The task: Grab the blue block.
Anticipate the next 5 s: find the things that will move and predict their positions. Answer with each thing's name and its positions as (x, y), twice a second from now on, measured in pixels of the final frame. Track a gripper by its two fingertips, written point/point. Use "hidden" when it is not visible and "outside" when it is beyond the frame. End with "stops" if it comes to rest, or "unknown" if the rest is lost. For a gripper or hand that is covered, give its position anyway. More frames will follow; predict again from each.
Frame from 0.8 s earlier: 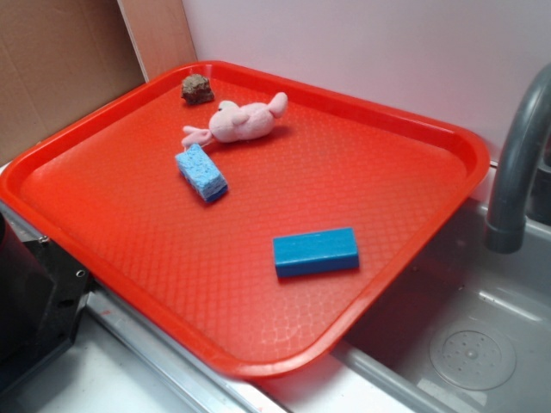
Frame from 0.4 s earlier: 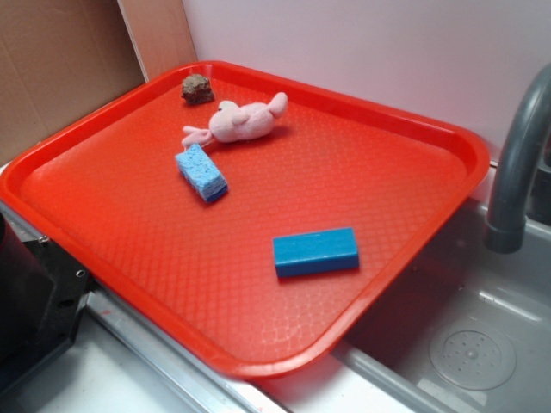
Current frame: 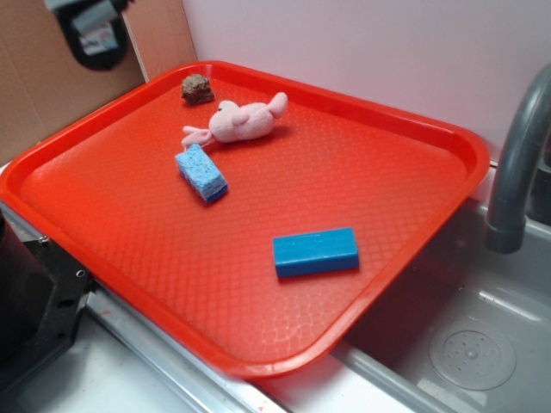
robot's right gripper: (91, 17)/(109, 55) (113, 23)/(122, 75) (228, 109)/(236, 158) (309, 183)/(318, 242) (300, 199)/(306, 259) (299, 219)/(301, 277) (281, 208)/(283, 255) (276, 204)/(280, 255) (274, 238)/(272, 297) (287, 243)/(284, 304) (336, 253)/(342, 307)

